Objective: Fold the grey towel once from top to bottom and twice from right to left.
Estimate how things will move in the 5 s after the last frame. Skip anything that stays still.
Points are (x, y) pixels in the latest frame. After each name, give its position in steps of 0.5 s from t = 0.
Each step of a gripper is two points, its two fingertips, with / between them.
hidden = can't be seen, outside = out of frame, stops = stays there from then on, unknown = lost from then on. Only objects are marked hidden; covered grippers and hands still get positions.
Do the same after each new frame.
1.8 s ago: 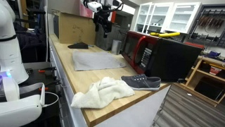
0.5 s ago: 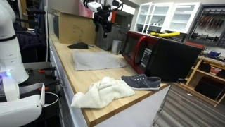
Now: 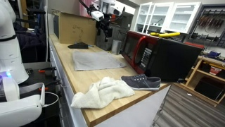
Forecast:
grey towel: (96, 61) (96, 61) (96, 61) (96, 61) (96, 61) (96, 61) (96, 61) (95, 61) (94, 60) (93, 60) (90, 60)
gripper: (106, 42)/(99, 36) (110, 49)/(103, 43) (116, 57)/(110, 51) (121, 63)/(114, 57) (123, 64)/(117, 58) (124, 65)/(118, 60) (123, 70)/(118, 65) (120, 68)/(118, 66) (116, 62)/(116, 62) (110, 57)/(110, 57) (100, 56)/(100, 56)

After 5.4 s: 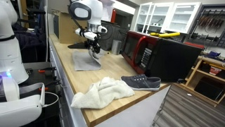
grey towel: (89, 60) (85, 61) stops
gripper: (92, 54)/(92, 54) (87, 57)/(87, 57) (89, 56)/(82, 54) (91, 52)/(82, 48) (88, 53)/(81, 48) (84, 53)/(77, 48) (83, 54)/(74, 51) (87, 54)/(78, 51) (87, 55)/(80, 53) (85, 55)/(83, 55) (88, 51)/(87, 51)

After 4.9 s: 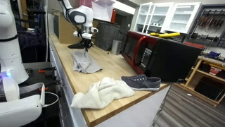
gripper: (87, 52)/(87, 51) (92, 51)/(92, 51) (100, 51)/(98, 50) (110, 47)/(104, 46) (111, 53)/(105, 49) (105, 59)/(102, 54) (101, 65)/(99, 59) (95, 69)/(95, 62) (93, 71)/(93, 63) (92, 70)/(92, 64) (92, 67)/(91, 65)

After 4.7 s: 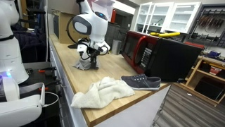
grey towel: (88, 61) (88, 60) (89, 59) (90, 57) (92, 55) (94, 53) (95, 51) (95, 51) stops
gripper: (92, 69)/(92, 64) (92, 65)/(92, 64) (94, 60)/(94, 60) (94, 55)/(94, 55) (94, 53)/(94, 52) (96, 47)/(96, 47) (97, 46)/(97, 45) (97, 45)/(97, 45) (97, 43)/(96, 43) (97, 45)/(97, 45) (95, 44)/(94, 44)

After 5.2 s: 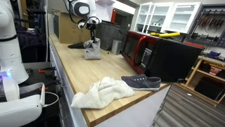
gripper: (94, 43)/(94, 42) (98, 40)/(96, 37) (102, 41)/(99, 37) (96, 48)/(93, 42) (95, 52)/(91, 46) (94, 54)/(90, 48) (91, 53)/(87, 47) (87, 50)/(82, 44) (89, 39)/(84, 32) (101, 39)/(96, 33) (100, 51)/(98, 44)

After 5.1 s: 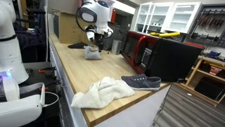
grey towel: (92, 53) (92, 53) (92, 53) (94, 54) (96, 56) (100, 57) (101, 56) (99, 54) stops
gripper: (100, 52)/(97, 45) (97, 58)/(96, 51) (95, 60)/(94, 54) (94, 59)/(94, 57) (98, 57)/(98, 56) (103, 55)/(102, 54) (103, 52)/(102, 52) (100, 49)/(99, 49) (100, 49)/(100, 49) (99, 51)/(98, 51) (97, 50)/(96, 50)

